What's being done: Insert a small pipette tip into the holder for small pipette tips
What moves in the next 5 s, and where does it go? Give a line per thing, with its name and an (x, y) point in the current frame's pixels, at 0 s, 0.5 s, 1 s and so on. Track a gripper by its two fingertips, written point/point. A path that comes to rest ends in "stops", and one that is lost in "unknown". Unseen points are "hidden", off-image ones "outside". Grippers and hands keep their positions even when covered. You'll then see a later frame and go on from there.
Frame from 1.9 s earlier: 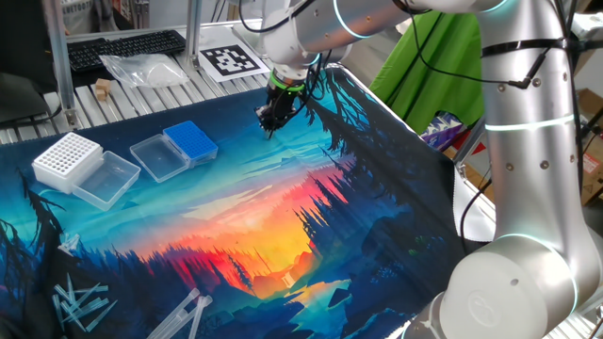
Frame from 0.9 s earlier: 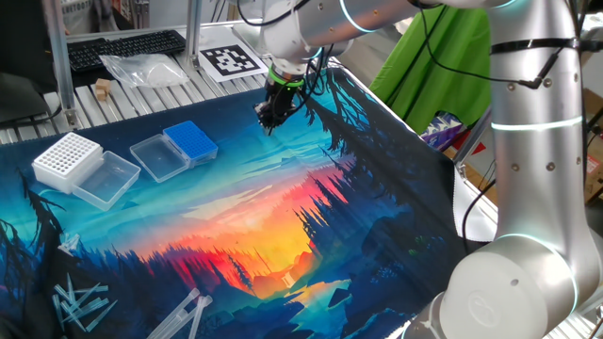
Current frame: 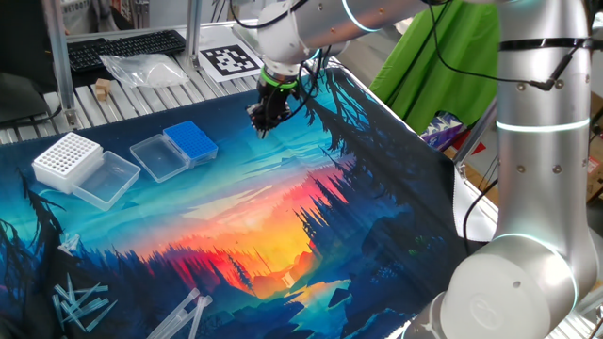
small clear pipette tip: (262, 138) (256, 140) (251, 143) (244, 144) (236, 146) (227, 148) (222, 150) (217, 151) (213, 150) stops
gripper: (260, 136)/(261, 136) (254, 137)/(255, 137) (247, 140)/(248, 140) (240, 141)/(241, 141) (234, 143)/(235, 143) (224, 145)/(225, 145) (218, 147)/(219, 147) (214, 147)/(215, 147) (212, 146)/(213, 146) stops

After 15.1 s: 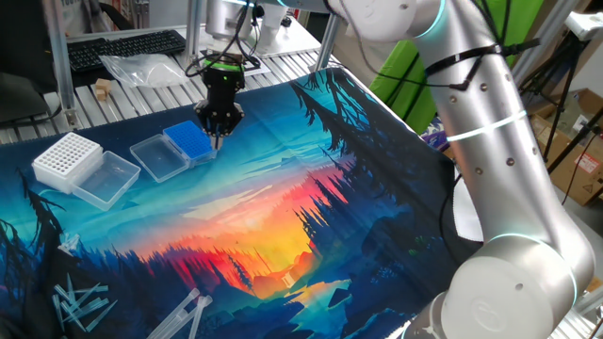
small clear pipette tip: (216, 152) (218, 151) (219, 151) (221, 152) (221, 152) (226, 150) (232, 150) (236, 150) (239, 153) (242, 157) (245, 161)
gripper: (217, 150)/(218, 150) (218, 149)/(219, 149) (218, 150)/(219, 150) (218, 149)/(219, 149) (221, 149)/(222, 149) (225, 146)/(226, 146) (230, 147)/(231, 147) (234, 146)/(235, 146) (235, 148)/(236, 148) (239, 153)/(240, 153) (242, 158)/(243, 158)

